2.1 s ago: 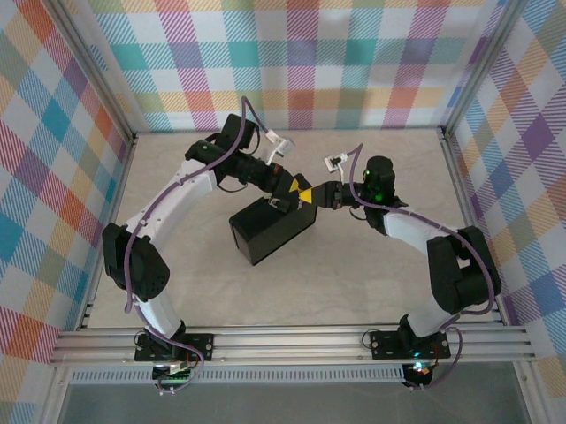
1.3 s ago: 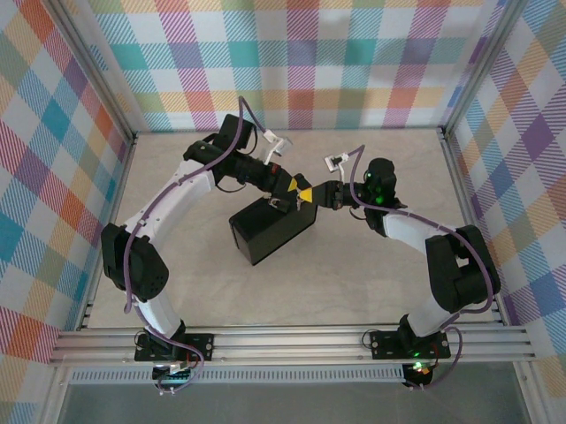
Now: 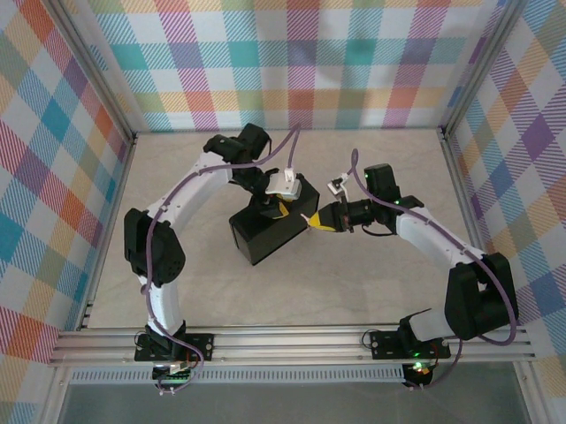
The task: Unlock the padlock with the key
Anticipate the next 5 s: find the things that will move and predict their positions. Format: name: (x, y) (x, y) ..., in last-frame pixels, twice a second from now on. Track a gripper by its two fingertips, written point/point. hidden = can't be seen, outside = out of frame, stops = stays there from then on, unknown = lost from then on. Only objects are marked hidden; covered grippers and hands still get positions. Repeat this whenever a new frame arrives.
silver keys on ring: (308, 223) (307, 223) (304, 223) (300, 222) (297, 223) (295, 226) stops
robot's left gripper: (290, 201)/(286, 214) (288, 197)/(280, 215) (286, 205)/(282, 213) (285, 210)/(281, 217) stops
robot's right gripper: (310, 223)/(310, 224) (309, 223)/(309, 224) (305, 223)/(306, 223) (301, 218)/(301, 218) (299, 223)/(300, 223) (299, 224)/(299, 224) (298, 223)/(299, 223) stops

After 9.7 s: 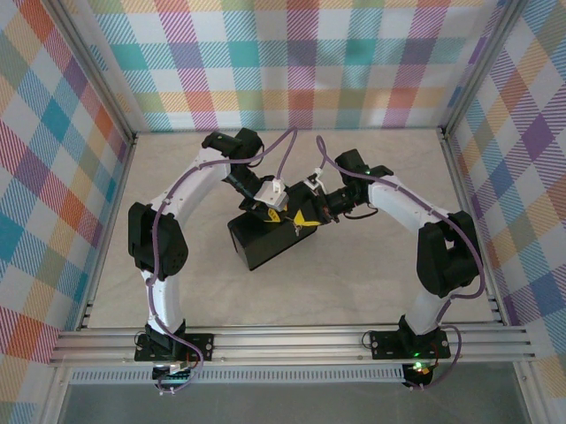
black tin box with painted lid: (272, 225) (272, 225) (271, 224) (267, 221) (262, 217) (265, 216) (271, 216) stops
small black padlock: (279, 214) (280, 214) (279, 213) (275, 208) (270, 203) (274, 201) (281, 202) stops
silver keys on ring: (294, 227) (294, 226) (292, 223) (286, 216) (281, 209) (282, 209) (290, 212) (295, 212) stops
robot's left gripper: (284, 213)/(280, 220) (285, 213)/(281, 219) (284, 211)/(280, 218) (279, 207)/(276, 214) (274, 201)/(272, 208) (275, 199)/(273, 206) (286, 200)/(283, 207) stops
robot's right gripper: (297, 221)/(297, 221) (294, 221)/(294, 221) (291, 217)/(292, 218) (285, 211)/(286, 212) (280, 204)/(280, 205) (277, 202)/(279, 205) (287, 206)/(292, 212) (299, 214)/(306, 219) (299, 208)/(303, 211) (297, 206)/(301, 208) (298, 205)/(298, 205)

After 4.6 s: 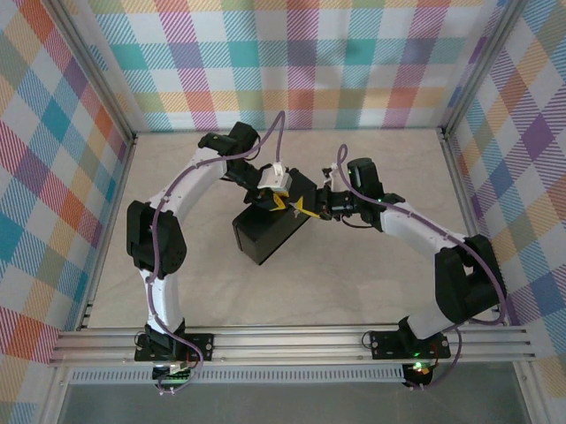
robot's right gripper: (297, 206)/(300, 208) (297, 205)/(298, 205) (294, 204)/(294, 204) (292, 204)/(292, 204) (310, 197)/(317, 198) (311, 212)/(314, 205) (298, 207)/(301, 198) (293, 212)/(295, 203) (295, 209)/(295, 209) (295, 210)/(295, 210) (301, 212)/(306, 208)

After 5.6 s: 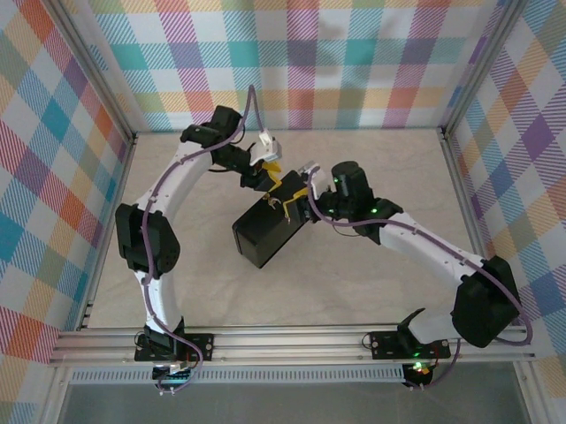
black tin box with painted lid: (272, 219) (272, 218) (271, 216) (273, 213) (276, 206) (270, 200) (266, 195) stops
small black padlock: (279, 207) (280, 206) (279, 202) (281, 199) (282, 194) (275, 187) (269, 181) hidden hidden (346, 216) (346, 216)
silver keys on ring: (288, 216) (288, 215) hidden hidden hidden hidden hidden hidden hidden (345, 227) (345, 228)
robot's left gripper: (279, 172)/(279, 183) (261, 157)/(268, 165) (237, 185)/(247, 187) (237, 210)/(246, 212) (252, 214)/(258, 216) (254, 212)/(260, 214) (255, 208)/(260, 209) (255, 210)/(263, 213) (248, 192)/(260, 193) (239, 183)/(253, 183) (233, 179)/(247, 179)
robot's right gripper: (284, 206)/(294, 198) (282, 209)/(290, 202) (285, 202)/(288, 201) (286, 198)/(289, 198) (284, 195)/(288, 195) (278, 184)/(281, 185) (267, 175)/(270, 175) (277, 164)/(281, 165) (328, 173)/(331, 174) (342, 216)/(345, 217) (330, 208)/(356, 213)

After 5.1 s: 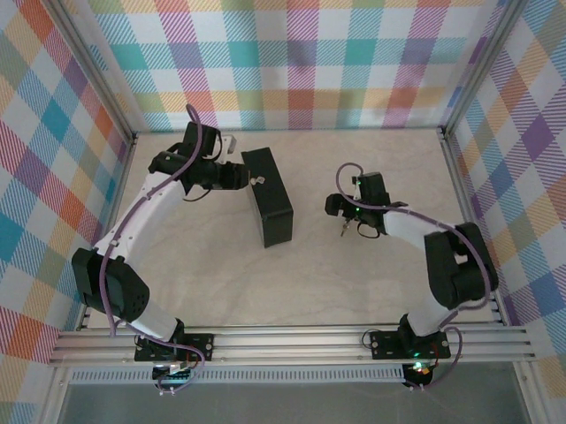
black tin box with painted lid: (267, 196) (267, 196) (267, 196) (267, 196) (266, 196) (266, 196) (266, 197) (282, 193) (291, 191) stops
robot's left gripper: (230, 178)/(244, 178) (193, 168)/(225, 163) (182, 191)/(213, 180) (183, 201)/(213, 189) (184, 202)/(215, 190) (186, 202)/(217, 190) (187, 202)/(218, 190) (218, 201)/(249, 197) (244, 199)/(273, 194) (245, 197)/(274, 192) (188, 189)/(219, 181)
robot's right gripper: (331, 204)/(357, 209) (345, 158)/(378, 151) (288, 191)/(319, 185) (270, 200)/(301, 193) (261, 207)/(291, 198) (256, 205)/(286, 197) (259, 211)/(285, 203) (291, 199)/(309, 206) (299, 208)/(313, 220) (306, 210)/(322, 223) (357, 187)/(385, 192)

